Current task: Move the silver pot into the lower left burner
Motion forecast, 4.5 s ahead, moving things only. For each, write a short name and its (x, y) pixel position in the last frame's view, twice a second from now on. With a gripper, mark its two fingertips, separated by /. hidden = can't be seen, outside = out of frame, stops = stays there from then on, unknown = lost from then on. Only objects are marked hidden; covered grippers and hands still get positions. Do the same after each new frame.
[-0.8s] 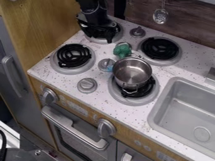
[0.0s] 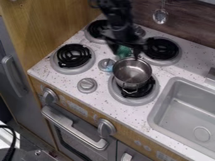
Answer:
silver pot: (132, 73) (132, 73) (132, 73) (122, 66) (104, 53) (89, 43) (78, 45) (67, 47) (66, 50) (67, 53)
black robot gripper: (115, 54)/(136, 59) (125, 65)/(145, 72) (136, 76)/(153, 84) (131, 73)/(145, 79) (117, 61)/(125, 64) (103, 51)/(107, 53) (91, 53)/(96, 55) (80, 55)/(84, 57) (81, 51)/(91, 55) (86, 44)/(103, 51)

